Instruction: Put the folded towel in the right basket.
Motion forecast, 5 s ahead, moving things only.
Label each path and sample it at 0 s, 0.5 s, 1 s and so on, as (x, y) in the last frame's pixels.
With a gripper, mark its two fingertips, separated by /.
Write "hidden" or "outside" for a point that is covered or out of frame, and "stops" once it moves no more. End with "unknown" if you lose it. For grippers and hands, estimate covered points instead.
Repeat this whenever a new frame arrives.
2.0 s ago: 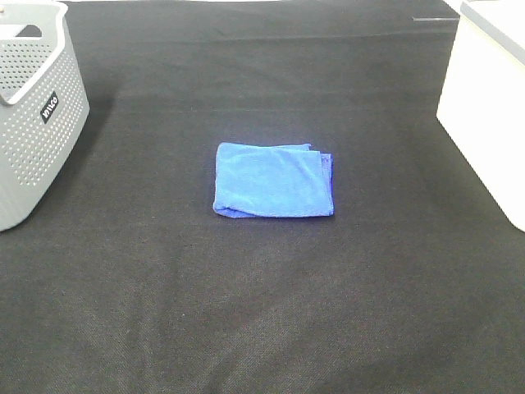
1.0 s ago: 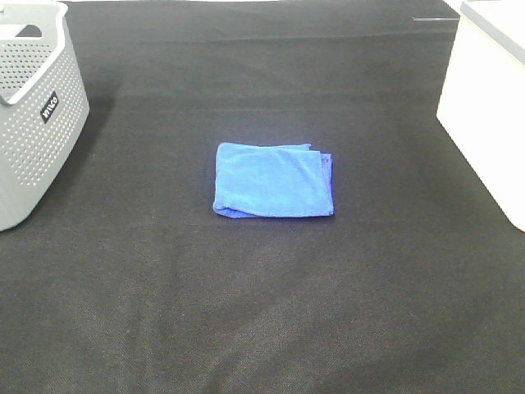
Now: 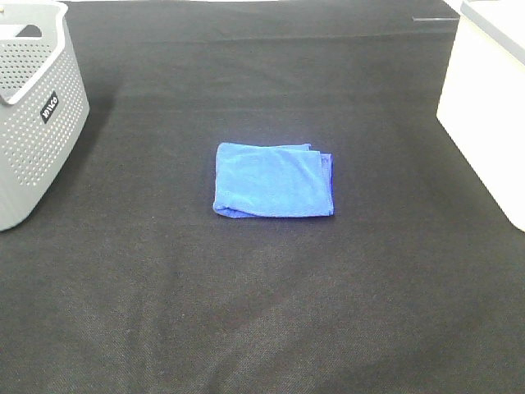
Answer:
black robot gripper: outside outside outside outside outside outside outside (289, 142)/(346, 161) (294, 161)/(347, 177) (283, 166)/(335, 181) (253, 169)/(300, 180)

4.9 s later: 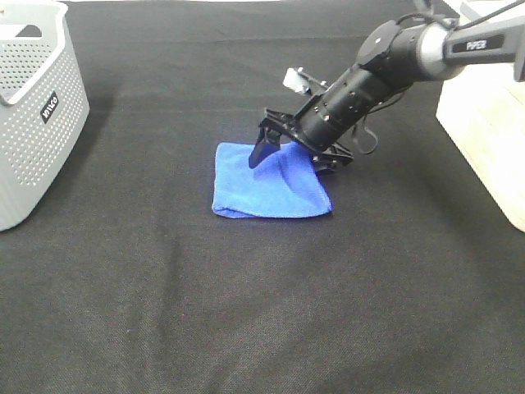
folded blue towel: (269, 181) (267, 181) (279, 98) (335, 8) hidden hidden hidden hidden hidden hidden hidden
black robot gripper: (251, 167)/(303, 181) (268, 181)/(282, 180) (277, 89)/(287, 88) outside outside outside outside outside outside outside outside

